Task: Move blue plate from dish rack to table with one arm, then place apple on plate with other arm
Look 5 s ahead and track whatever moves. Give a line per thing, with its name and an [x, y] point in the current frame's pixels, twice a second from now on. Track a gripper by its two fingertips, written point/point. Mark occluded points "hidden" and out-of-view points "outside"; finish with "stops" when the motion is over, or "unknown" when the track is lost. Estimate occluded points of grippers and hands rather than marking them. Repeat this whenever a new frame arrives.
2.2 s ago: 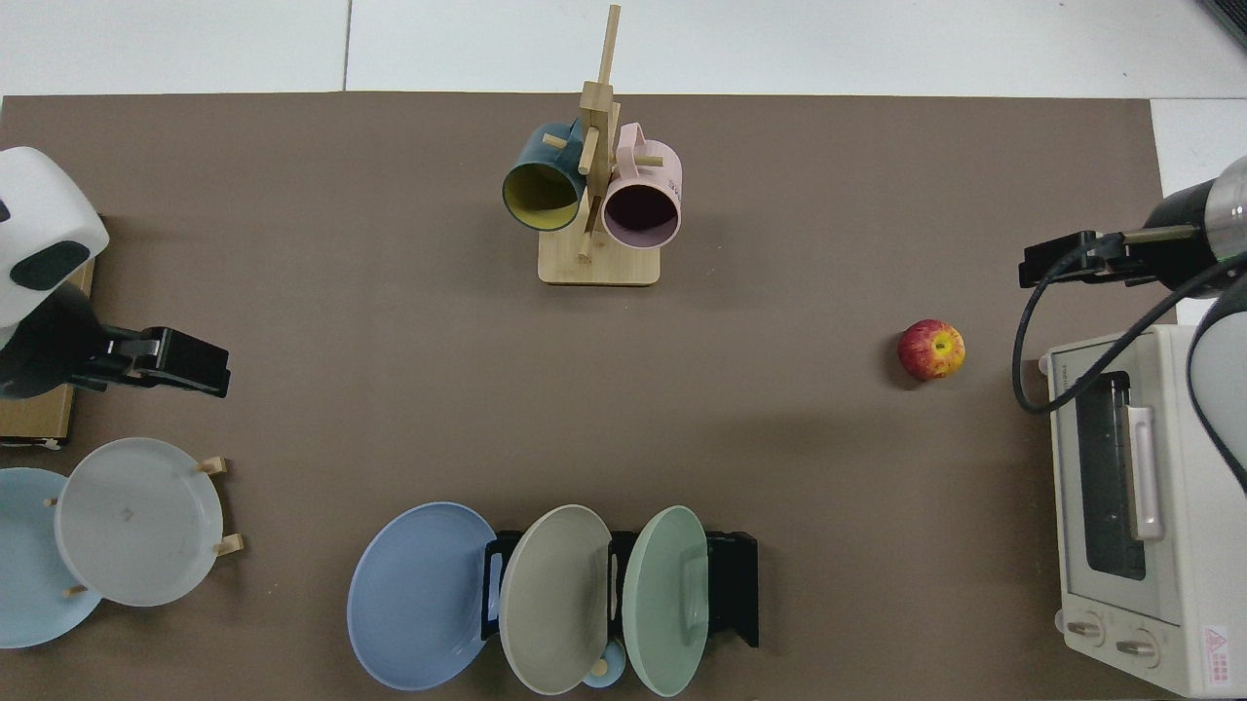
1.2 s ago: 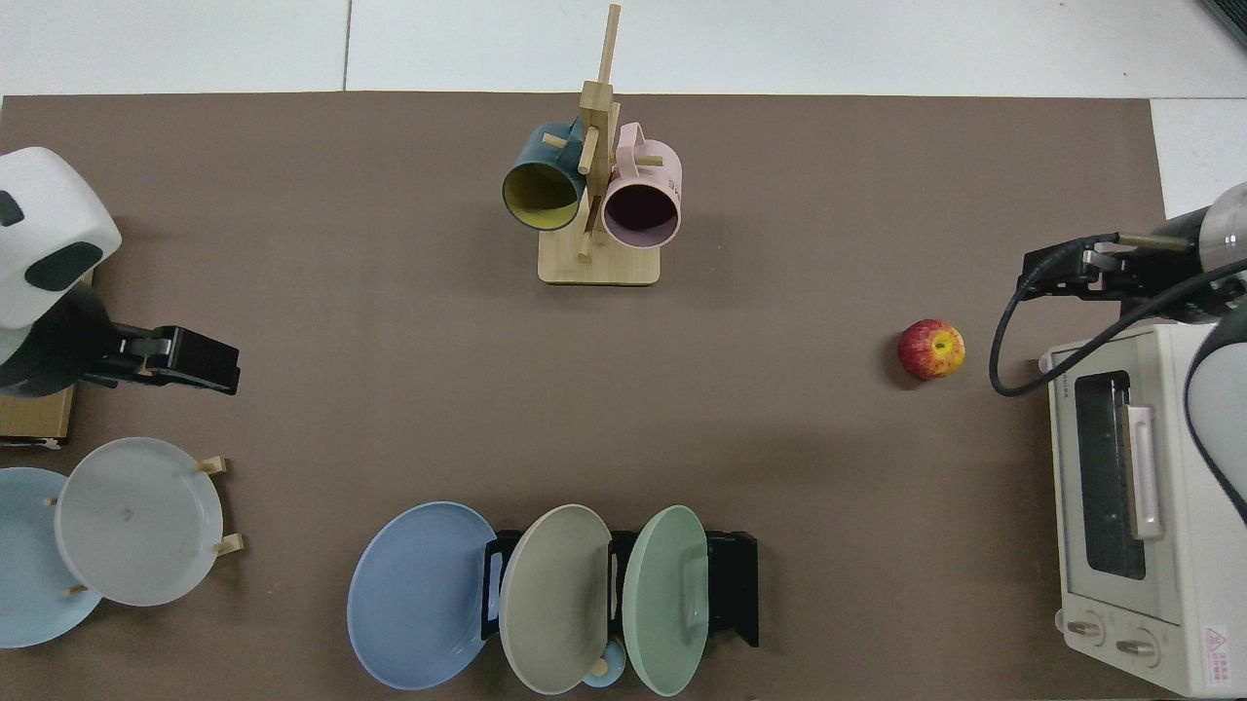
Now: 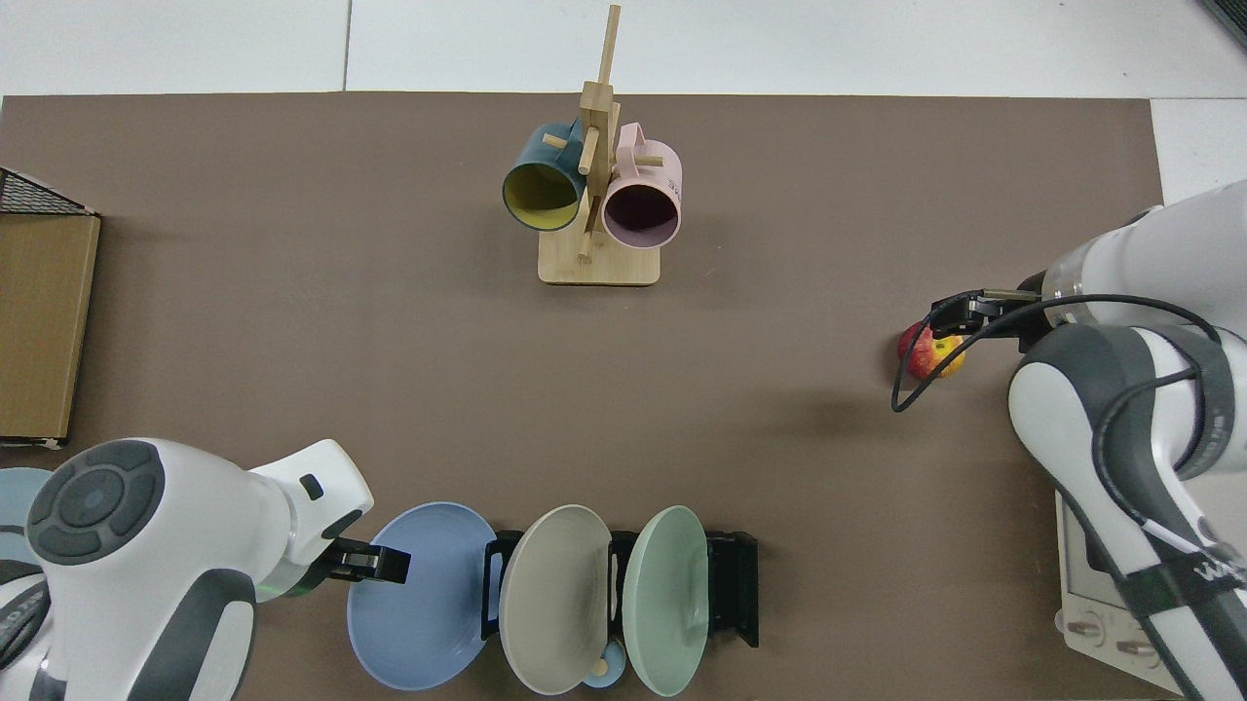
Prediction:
blue plate: [423, 596] [426, 599] [419, 601] [379, 574] [358, 487] [441, 428] [512, 410] [529, 412] [544, 411] stops
red and yellow apple: [931, 350] [931, 350] [931, 350] [931, 350] [931, 348] [943, 332] [985, 317] [1009, 318] [981, 328] [933, 337] [902, 348]
robot's left gripper: [389, 567]/[307, 557] [394, 575]/[362, 571] [379, 592]/[372, 591] [317, 565]/[308, 564] [289, 478]/[282, 478] [370, 416]/[364, 417] [459, 404]/[453, 405] [476, 405]/[471, 406] [486, 404]/[475, 405] [494, 403]/[469, 406] [502, 392]/[458, 397]
robot's right gripper: [1018, 343]/[939, 330] [986, 350]/[913, 340] [974, 354]/[905, 343] [965, 360]/[899, 350] [947, 362]/[894, 354] [961, 340]/[906, 333] [1003, 323]/[940, 315] [1039, 333]/[968, 323] [1000, 342]/[929, 332] [950, 349]/[878, 343] [924, 362]/[853, 358]

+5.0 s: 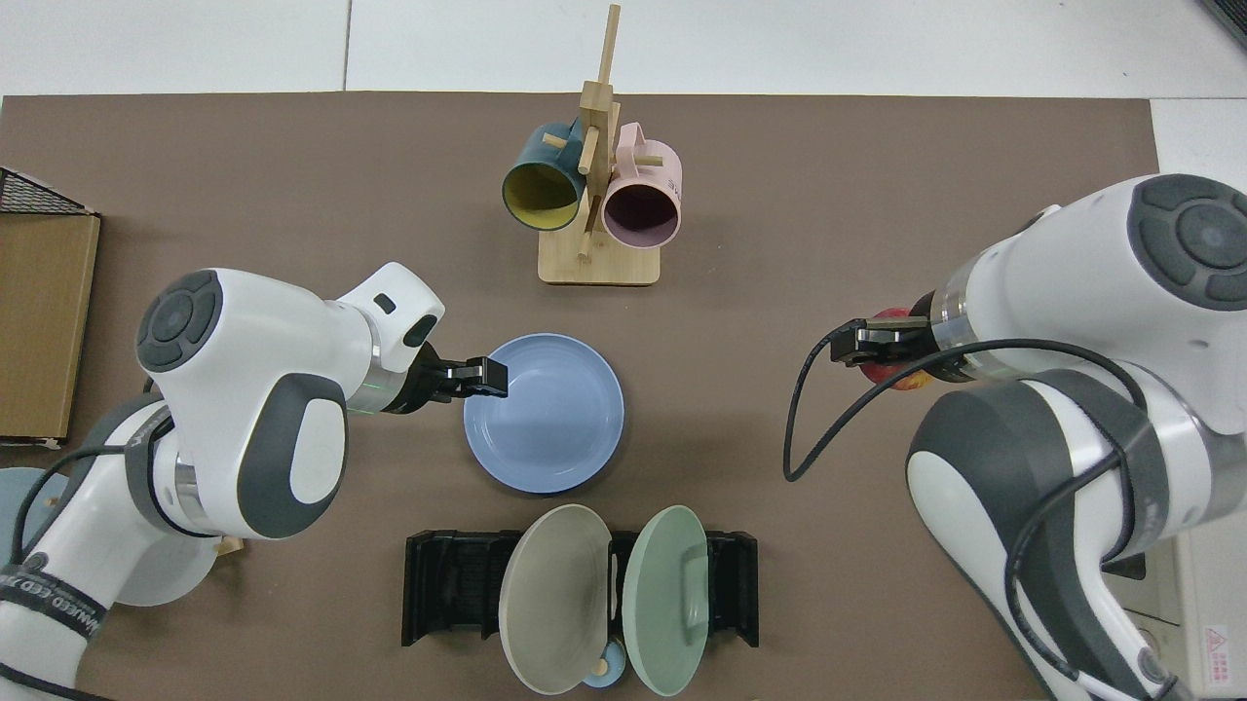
red and yellow apple: [900, 349] [859, 349] [767, 362] [713, 372] hidden hidden hidden [526, 415] stops
robot's left gripper: [501, 390]/[454, 395] [402, 357]/[316, 358] [247, 351]/[149, 344] [223, 366]/[115, 351] [187, 365]/[77, 354] [174, 364]/[64, 355] stops
robot's right gripper: [924, 362]/[852, 358] [889, 361]/[819, 357] [791, 372]/[725, 373] [702, 399]/[638, 402] [598, 432]/[535, 429] [571, 413]/[513, 409] [567, 420]/[508, 416] [582, 401]/[509, 395] [705, 312]/[622, 303] [891, 255]/[806, 253] [1046, 256]/[950, 252]

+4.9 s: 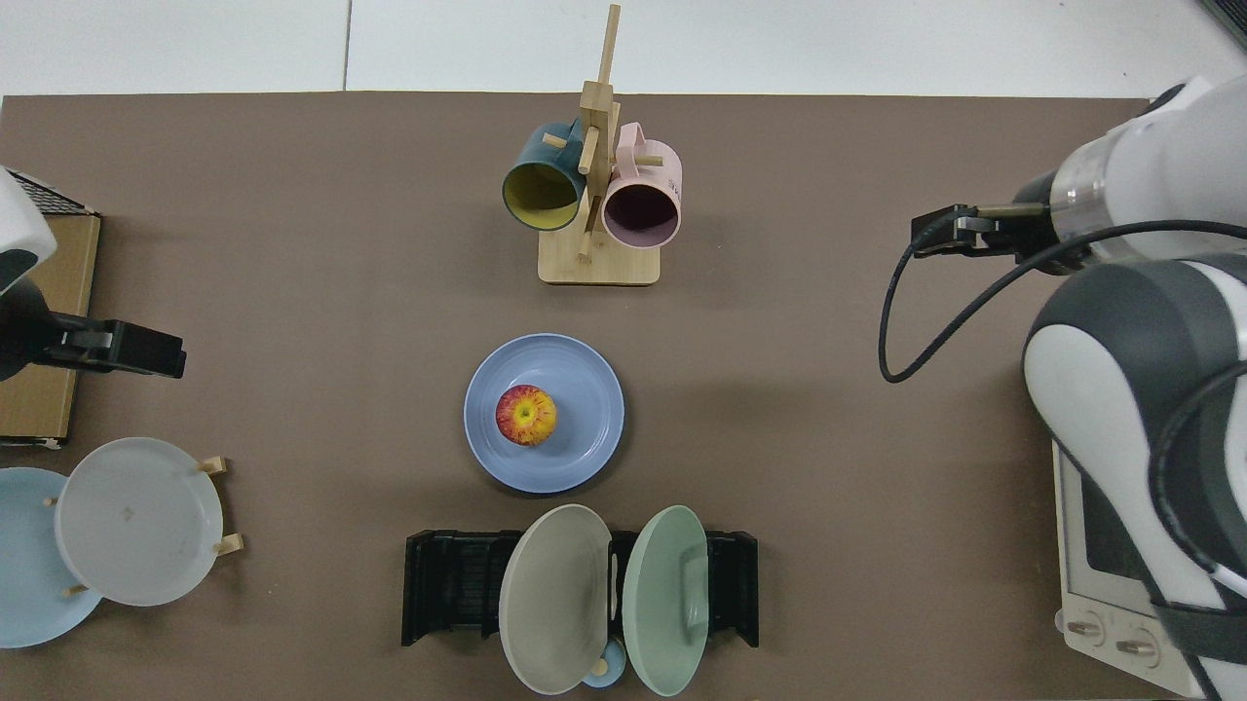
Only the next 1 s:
robot's right gripper: [1021, 254]/[928, 249] [1154, 269]/[1054, 270] [1159, 316]/[1060, 318]

